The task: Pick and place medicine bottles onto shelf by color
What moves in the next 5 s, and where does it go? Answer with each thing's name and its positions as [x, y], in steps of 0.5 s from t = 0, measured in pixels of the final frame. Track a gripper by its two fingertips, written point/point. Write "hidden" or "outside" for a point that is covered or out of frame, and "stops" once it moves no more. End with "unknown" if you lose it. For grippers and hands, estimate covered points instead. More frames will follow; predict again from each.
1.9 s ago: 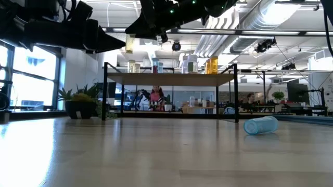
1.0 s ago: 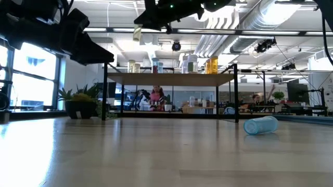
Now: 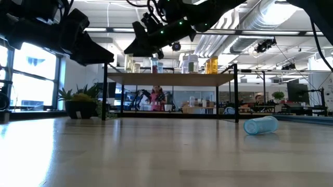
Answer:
pale yellow pill bottle: [129, 62] [127, 56] [127, 53] [126, 52] [127, 57] [128, 64] stops
robot's left gripper: [115, 60]/[115, 58] [114, 62]/[114, 60] [114, 62]/[114, 60] [113, 64]/[114, 62] [113, 65]/[113, 63] [113, 65]/[113, 63] [113, 65]/[113, 63] [113, 66]/[113, 65] [112, 67]/[112, 65] stops
robot's right gripper: [126, 53]/[129, 56] [125, 53]/[129, 55] [121, 37]/[125, 40] [121, 39]/[126, 42] [124, 51]/[130, 53] [124, 56]/[129, 58] [123, 55]/[130, 58] [123, 54]/[131, 57] [122, 51]/[129, 53] [121, 38]/[128, 41] [123, 36]/[129, 39]

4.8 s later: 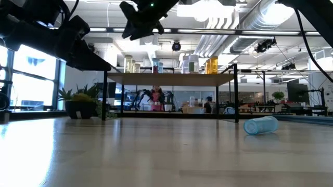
robot's right gripper: [123, 36]/[130, 39] [135, 36]/[140, 38] [152, 26]/[155, 30] [162, 42]/[165, 45] [182, 69]/[183, 70] [205, 71]/[207, 72] [232, 63]/[235, 67] [240, 73]/[244, 77] [237, 73]/[234, 77] [260, 103]/[247, 103] [271, 131]/[254, 127]

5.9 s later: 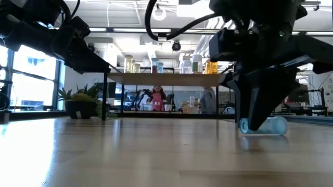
empty blue pill bottle: [263, 126] [219, 107] [178, 86] [153, 57] [149, 50] [149, 48] [149, 49] [149, 49] [150, 49] [150, 48] [148, 49]
robot's left gripper: [111, 71]/[111, 68] [111, 71]/[110, 68] [114, 61]/[109, 60] [113, 27]/[103, 30] [126, 8]/[117, 20] [152, 31]/[144, 50] [157, 52]/[151, 68] [156, 53]/[151, 67] [155, 56]/[152, 64] [156, 53]/[154, 61] [154, 52]/[152, 59]
robot's right gripper: [251, 129]/[244, 128] [213, 114]/[212, 116] [164, 82]/[168, 89] [142, 54]/[146, 63] [141, 52]/[145, 60] [140, 51]/[144, 59] [140, 51]/[144, 59] [140, 50]/[144, 58] [140, 50]/[144, 58] [140, 49]/[144, 61] [139, 48]/[145, 62]

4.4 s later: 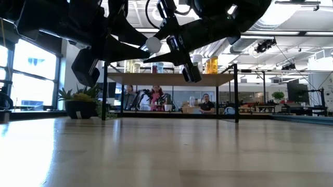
empty blue pill bottle: [150, 47] [148, 49] [146, 50] [149, 55] [153, 60] [154, 58] [160, 42] [160, 41] [160, 41] [160, 42] [160, 30]
robot's left gripper: [156, 53]/[153, 61] [155, 52]/[153, 59] [153, 52]/[152, 58] [155, 56]/[156, 59] [156, 60]/[158, 61] [156, 59]/[158, 59] [162, 43]/[165, 42] [162, 41]/[165, 40] [162, 41]/[164, 40] [161, 41]/[165, 40] [148, 40]/[155, 40]
robot's right gripper: [140, 50]/[144, 60] [139, 47]/[144, 62] [142, 44]/[146, 57] [154, 18]/[158, 30] [159, 19]/[161, 26] [160, 23]/[163, 30] [163, 13]/[162, 21] [161, 30]/[161, 37] [161, 33]/[161, 37] [161, 33]/[161, 36] [162, 26]/[163, 29]

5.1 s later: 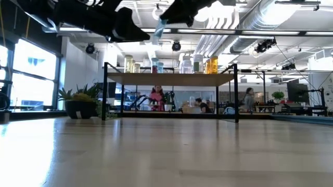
empty blue pill bottle: [160, 28] [158, 13] [147, 36] [147, 51] [147, 63] [150, 65] [153, 63] [158, 56] [162, 49] [168, 31] [162, 43]
robot's left gripper: [145, 39]/[152, 39] [122, 40]/[127, 40] [113, 60]/[117, 58] [109, 69]/[113, 66] [111, 65]/[115, 63] stops
robot's right gripper: [162, 21]/[162, 24] [159, 8]/[161, 11] [147, 29]/[149, 31] [144, 46]/[146, 48] [146, 56]/[148, 58] [149, 59]/[151, 60] [151, 60]/[153, 61] [153, 51]/[154, 53] [161, 43]/[163, 45] [173, 15]/[174, 18] [158, 32]/[159, 34]

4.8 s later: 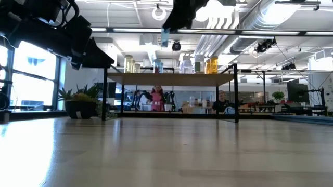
empty blue pill bottle: [165, 36] [157, 54] [157, 60] [157, 64] stops
robot's right gripper: [165, 29]/[166, 31] [155, 46]/[157, 48] [154, 58]/[156, 60] [155, 59]/[158, 61] [155, 58]/[158, 60] [162, 41]/[165, 44] [183, 22]/[185, 25] [211, 15]/[212, 20] [207, 36]/[206, 39] [203, 49]/[202, 51] [199, 55]/[198, 58]

